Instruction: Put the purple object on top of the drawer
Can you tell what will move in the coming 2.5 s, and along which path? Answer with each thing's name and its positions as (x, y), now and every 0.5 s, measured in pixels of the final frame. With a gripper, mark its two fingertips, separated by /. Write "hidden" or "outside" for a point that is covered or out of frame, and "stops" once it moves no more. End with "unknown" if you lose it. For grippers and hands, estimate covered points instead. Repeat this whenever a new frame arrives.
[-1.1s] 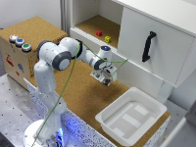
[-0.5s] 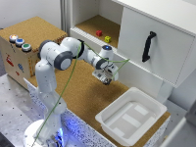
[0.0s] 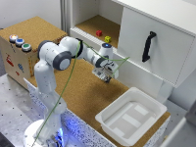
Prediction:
small purple object: (106, 78) (97, 67) (83, 56) (67, 44) (58, 37) hidden
gripper: (110, 77)/(107, 75) (103, 66)/(99, 65) (89, 54)/(85, 53) (70, 38)/(66, 39) (55, 34)/(51, 36) (50, 33)/(47, 35)

